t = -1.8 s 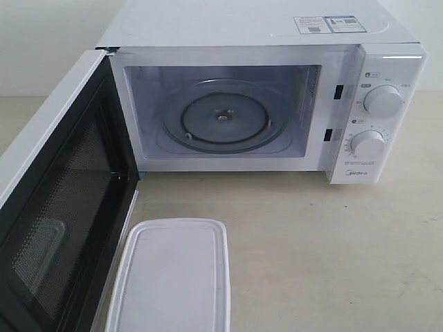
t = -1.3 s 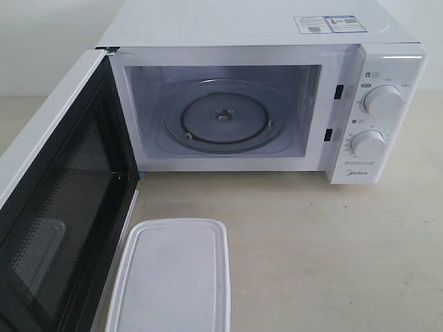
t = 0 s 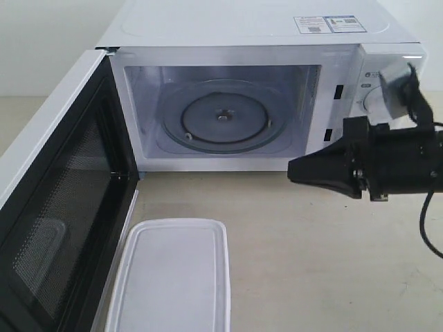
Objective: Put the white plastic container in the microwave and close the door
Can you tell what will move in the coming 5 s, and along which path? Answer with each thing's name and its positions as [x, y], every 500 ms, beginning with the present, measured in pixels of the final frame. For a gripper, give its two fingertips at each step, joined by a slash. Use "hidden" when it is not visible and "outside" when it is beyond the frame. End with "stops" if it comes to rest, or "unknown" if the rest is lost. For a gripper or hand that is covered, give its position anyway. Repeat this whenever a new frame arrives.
white plastic container: [170, 286] [170, 286] [170, 286] [167, 287] [158, 289] [163, 274] [180, 244] [192, 221] [212, 184] [231, 145] [229, 130]
robot's right gripper: [298, 176]/[298, 176] [220, 264]/[234, 281] [210, 248]/[231, 269] [211, 266]/[235, 283] [208, 281]/[223, 290] [213, 270]/[216, 272] [238, 228]/[241, 229] [240, 216]/[242, 217] [268, 185]/[270, 187] [289, 164]/[290, 166] [281, 148]/[282, 150]

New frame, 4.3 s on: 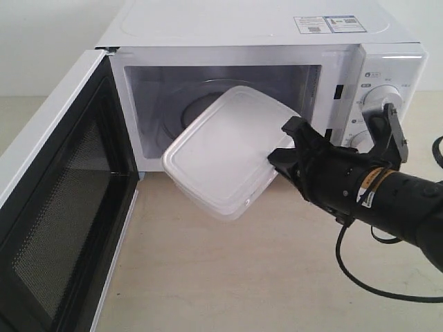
white plastic container: [232, 151] [230, 136] [232, 124] [235, 119] [220, 113] [226, 108] [231, 106] [231, 110] [230, 114] stops
robot's right gripper: [286, 169]/[288, 171] [281, 149]/[282, 151] [282, 151]/[282, 154] [268, 150]/[269, 152] [258, 139]/[259, 142] [257, 133]/[258, 136] [259, 133]/[259, 135] [256, 128]/[258, 141] [261, 134]/[265, 161] [240, 166]/[252, 190] [216, 168]/[248, 151]

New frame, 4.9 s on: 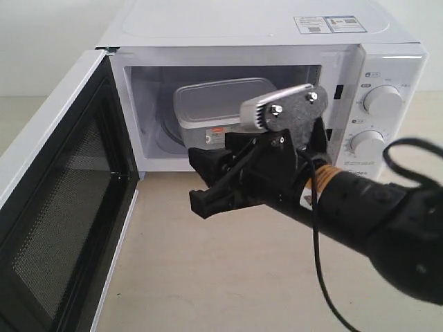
white plastic container: [230, 114] [230, 114] [230, 114] [230, 114] [228, 105] stops
robot's right gripper: [203, 160]/[236, 148] [214, 211]/[245, 190] [247, 148]/[252, 146] [228, 153]/[228, 153] [223, 126]/[223, 126] [234, 158]/[234, 158] [287, 220]/[287, 220] [328, 282]/[328, 282] [337, 316]/[337, 316] [330, 288]/[331, 288] outside

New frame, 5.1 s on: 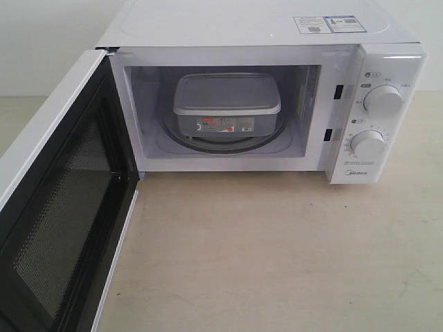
microwave door: [61, 207] [61, 207] [61, 207] [61, 207] [61, 207] [61, 207] [61, 207] [61, 207] [92, 200] [169, 182] [228, 155]
robot's left gripper: outside outside outside outside outside outside outside outside [4, 206]/[7, 206] [91, 148]/[92, 149] [136, 118]/[138, 119]

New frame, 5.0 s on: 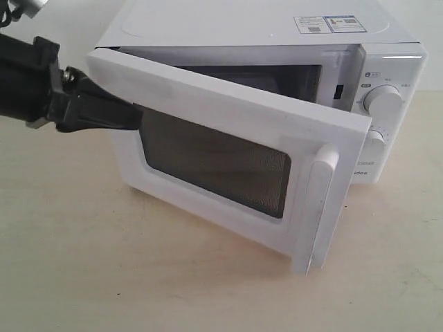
microwave door: [228, 155] [232, 134] [232, 123] [232, 122] [232, 122] [232, 122] [230, 119] [228, 117] stops
robot's left gripper: [136, 118]/[138, 119] [144, 96]/[146, 96] [147, 86]/[148, 86] [135, 68]/[137, 69] [137, 66]/[138, 67] [138, 63]/[139, 64] [133, 90]/[135, 90] [130, 90]/[132, 90] [130, 90]/[132, 90] [121, 70]/[122, 70] outside
robot's right gripper: outside outside outside outside outside outside [303, 86]/[303, 86] [303, 95]/[303, 95] [309, 87]/[309, 87] [363, 68]/[363, 68] [404, 180]/[404, 180]

